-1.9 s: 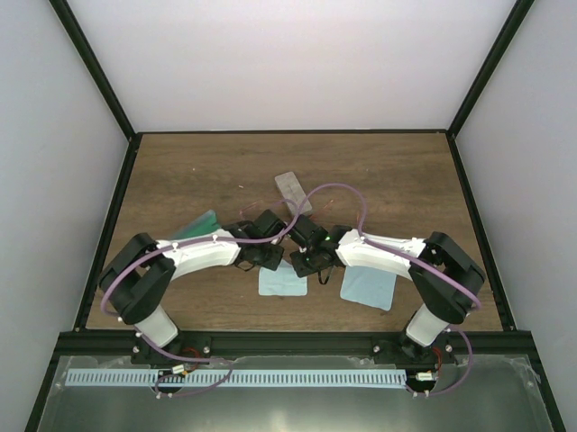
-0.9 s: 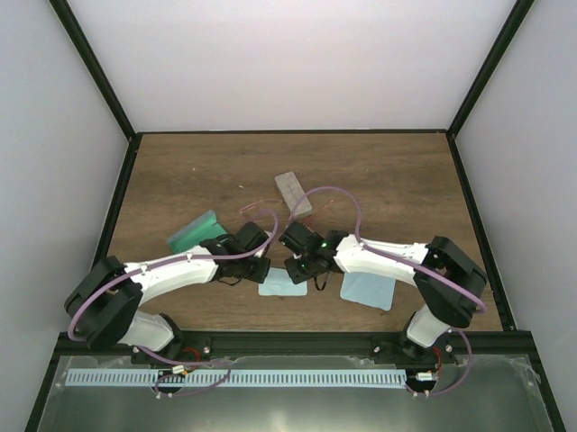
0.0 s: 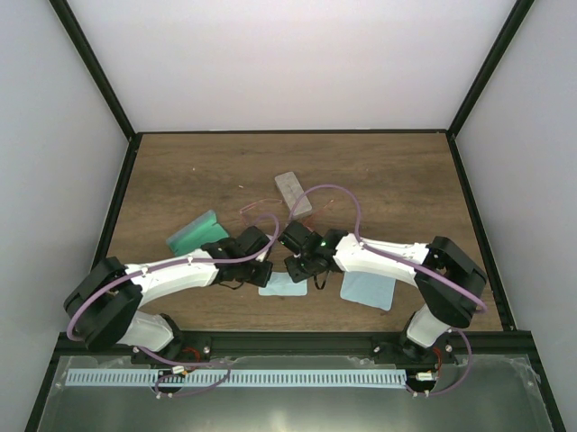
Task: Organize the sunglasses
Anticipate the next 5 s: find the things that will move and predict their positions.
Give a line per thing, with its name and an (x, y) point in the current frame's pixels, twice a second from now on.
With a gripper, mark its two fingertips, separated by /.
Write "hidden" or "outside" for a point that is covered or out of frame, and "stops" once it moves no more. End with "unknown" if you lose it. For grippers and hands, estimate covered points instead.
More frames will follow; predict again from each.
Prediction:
light blue cleaning cloth: (283, 283) (283, 284) (283, 284) (283, 284) (282, 285) (279, 286) (279, 286) (279, 286) (283, 281) (288, 276) (292, 272)
left gripper: (262, 281)/(264, 279) (262, 283)/(264, 281) (262, 283)/(264, 282) (263, 285)/(265, 283) (262, 285)/(264, 283) (260, 285)/(262, 283) (258, 284)/(265, 281) (257, 273)/(264, 267) (250, 272)/(257, 266) (244, 272)/(250, 264) (238, 272)/(244, 263)
right gripper: (294, 278)/(296, 280) (293, 279)/(295, 281) (295, 282)/(297, 283) (294, 283)/(296, 285) (293, 284)/(295, 286) (291, 286)/(294, 288) (290, 288)/(296, 291) (283, 277)/(289, 282) (285, 274)/(291, 278) (286, 270)/(292, 275) (287, 267)/(292, 271)

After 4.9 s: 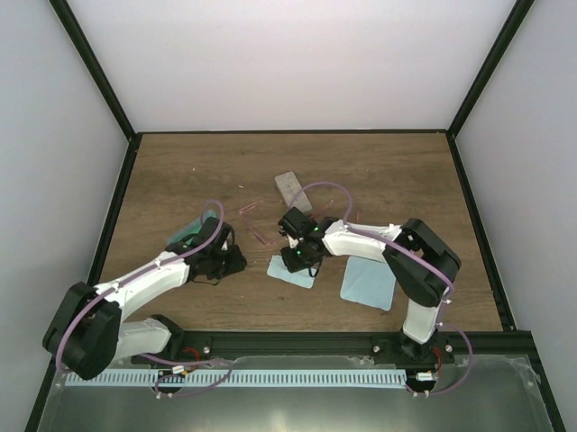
left gripper: (238, 272)/(244, 263) (239, 273)/(246, 264) (241, 275)/(247, 266) (240, 275)/(247, 266) (240, 275)/(246, 267) (239, 277)/(245, 269) (238, 279)/(244, 271) (238, 279)/(244, 271) (240, 277)/(246, 269) (251, 261)/(258, 252) (258, 260)/(264, 253)
right gripper: (288, 267)/(293, 272) (282, 262)/(287, 267) (276, 257)/(281, 263) (275, 258)/(280, 264) (273, 259)/(279, 265) (272, 266)/(277, 272) (272, 271)/(277, 276) (278, 269)/(284, 275) (284, 268)/(290, 273) (286, 267)/(292, 273) (301, 265)/(306, 272)

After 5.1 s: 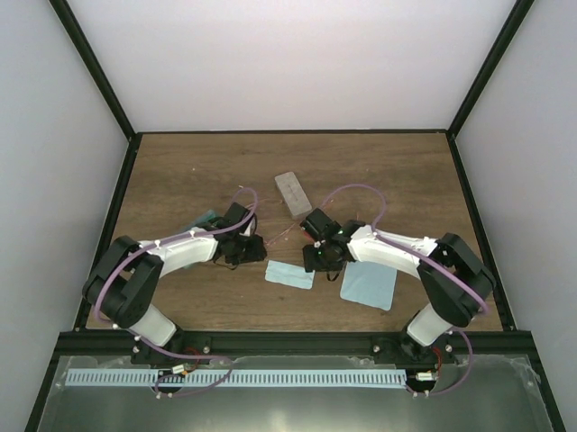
left gripper: (259, 261)/(265, 254) (264, 264)/(269, 258) (268, 267)/(273, 261) (268, 270)/(273, 263) (268, 272)/(273, 266) (267, 272)/(271, 267) (265, 273)/(268, 268) (263, 272)/(266, 268) (265, 271)/(268, 267) stops

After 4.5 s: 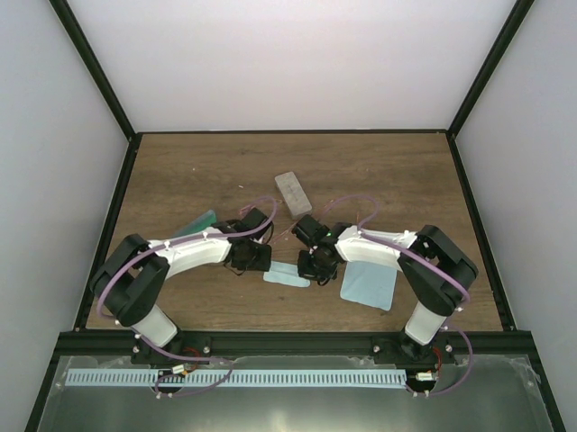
right gripper: (303, 274)/(305, 276) (303, 274)/(305, 276) (303, 274)/(305, 276) (300, 271)/(302, 274) (293, 266)/(295, 268) (289, 263)/(291, 265) (287, 261)/(289, 264) (286, 260)/(288, 263) (287, 261)/(289, 263) (289, 262)/(291, 264) (293, 260)/(295, 263)

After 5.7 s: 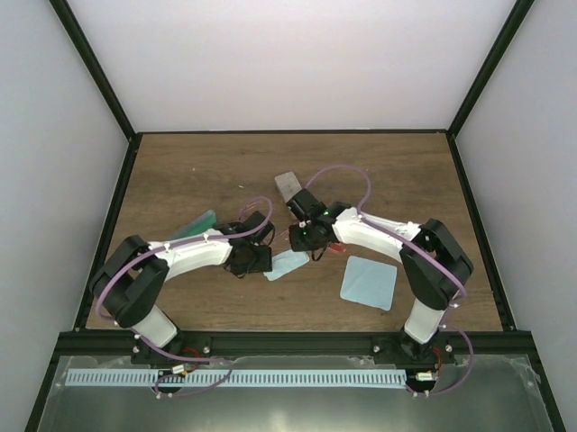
left gripper: (266, 272)/(270, 266) (257, 269)/(262, 262) (254, 268)/(259, 260) (255, 270)/(260, 262) (255, 272)/(261, 264) (256, 272)/(261, 264) (256, 272)/(261, 264) (263, 276)/(269, 268) (267, 278)/(272, 272) stops
right gripper: (295, 247)/(298, 252) (295, 256)/(298, 260) (296, 267)/(300, 271) (299, 266)/(304, 271) (303, 262)/(309, 268) (300, 268)/(306, 274) (299, 268)/(304, 273) stops

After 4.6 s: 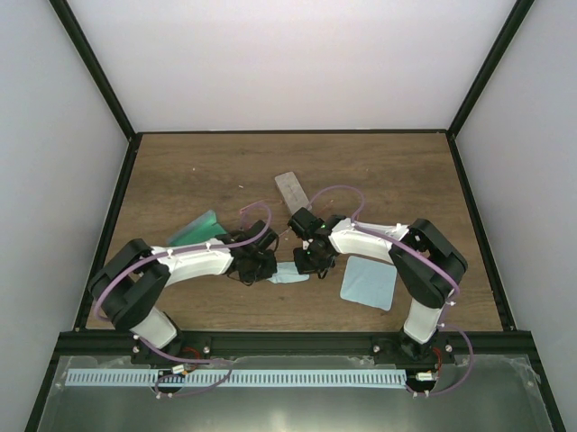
light blue cleaning cloth: (288, 273) (286, 273) (282, 270) (263, 261) (237, 254) (218, 250) (206, 247) (204, 247) stops
left gripper: (270, 275)/(271, 274) (269, 275)/(271, 274) (266, 272)/(268, 270) (248, 268)/(249, 266) (226, 265)/(228, 263) (209, 262)/(210, 260) (192, 259)/(194, 257) (187, 259)/(191, 255) (184, 260)/(192, 252) (181, 259)/(193, 248) (184, 252)/(197, 239)
right gripper: (299, 270)/(301, 273) (298, 268)/(300, 271) (293, 263)/(295, 266) (274, 253)/(276, 255) (244, 243)/(246, 245) (225, 236)/(226, 238) (216, 234)/(218, 237) (214, 233)/(217, 236) (213, 231)/(218, 236) (217, 228)/(225, 234) (252, 212)/(259, 220)

